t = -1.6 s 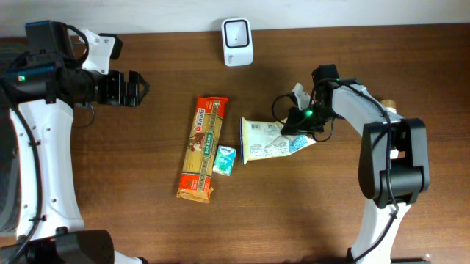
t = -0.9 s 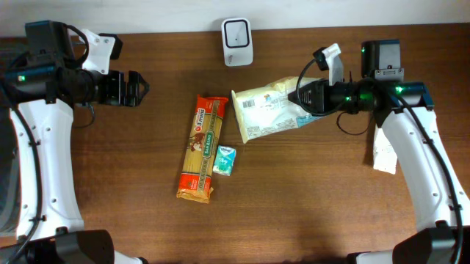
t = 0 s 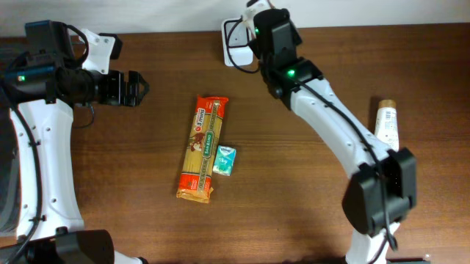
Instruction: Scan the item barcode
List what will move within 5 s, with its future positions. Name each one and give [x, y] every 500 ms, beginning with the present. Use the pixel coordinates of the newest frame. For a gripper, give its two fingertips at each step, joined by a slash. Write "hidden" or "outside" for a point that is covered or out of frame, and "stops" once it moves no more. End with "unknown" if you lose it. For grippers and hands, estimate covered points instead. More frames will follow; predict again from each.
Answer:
white and pale yellow snack bag: hidden hidden hidden [247, 9] [277, 29] [365, 123] [360, 126] stops
small teal tissue pack: [225, 160] [225, 160] [225, 160] [225, 160] [225, 160] [225, 160] [225, 160] [225, 160] [229, 158] [249, 150] [246, 144]
robot's right gripper: [270, 17]/[270, 17] [244, 5]/[245, 5] [241, 11]/[241, 11] [240, 9]/[240, 9] [321, 47]/[321, 47] [388, 111]/[390, 112] [360, 65]/[393, 82] [200, 140]/[209, 138] [208, 160]/[208, 160] [260, 150]/[263, 149] [249, 128]/[266, 128]

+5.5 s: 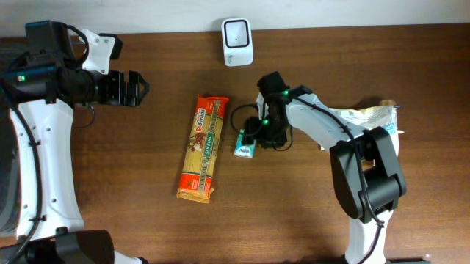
small teal tissue pack: [245, 144] [255, 119] [264, 93] [274, 67] hidden hidden hidden hidden [287, 107] [315, 149] [314, 149]
robot's right gripper: [241, 143]/[259, 145] [247, 145]/[249, 146] [243, 114]/[243, 114] [273, 70]/[273, 70] [260, 18]/[260, 18] [235, 27]/[235, 27] [235, 34]/[235, 33] [238, 40]/[238, 40] [291, 109]/[291, 109] [299, 131]/[326, 129] [201, 134]/[220, 135]

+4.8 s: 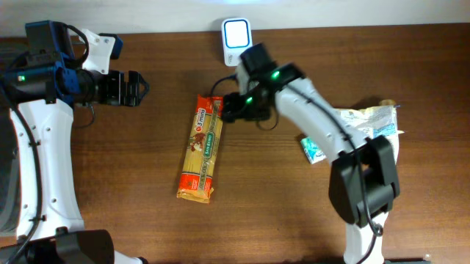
orange spaghetti packet: [203, 148] [207, 153] [224, 156] [271, 156] [242, 167] [240, 168] [236, 168] [249, 165] [253, 154] [246, 132] [240, 69]
robot's right gripper: [218, 115]/[239, 114] [201, 138]/[214, 140] [244, 145]/[244, 145] [254, 144]/[255, 144] [242, 138]/[267, 130] [238, 161]/[252, 158] [235, 158]/[235, 158] [240, 154]/[252, 150] [245, 154]/[255, 152] [238, 121]/[240, 121] [245, 82]/[248, 81]

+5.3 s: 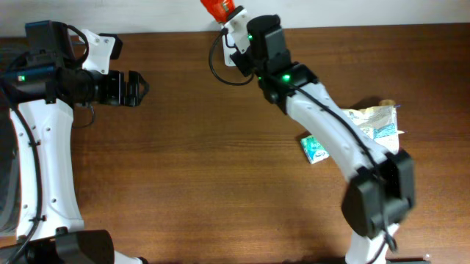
orange spaghetti packet: [236, 28] [230, 25] [223, 26] [226, 19] [251, 17] [292, 82] [327, 138] stops
robot's right gripper: [238, 34]/[241, 31] [222, 26]/[224, 23] [217, 16]/[218, 13] [216, 15]/[217, 12] [269, 52]/[273, 49] [305, 124]/[309, 124] [321, 106]/[345, 106] [334, 85]/[389, 80] [371, 89]/[433, 85] [336, 143]/[381, 134] [321, 163]/[359, 155]

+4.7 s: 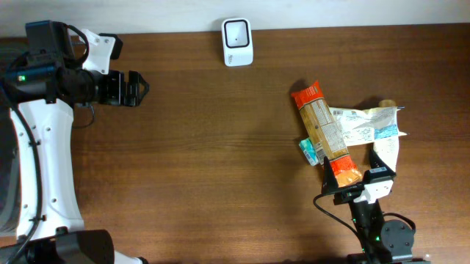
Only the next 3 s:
robot's left gripper: [110, 83]/[147, 87] [110, 83]/[147, 86] [112, 83]/[149, 87] [141, 122]/[179, 138] [135, 159]/[174, 171] stops
robot's right gripper: [326, 157]/[367, 149] [321, 163]/[359, 155] stops

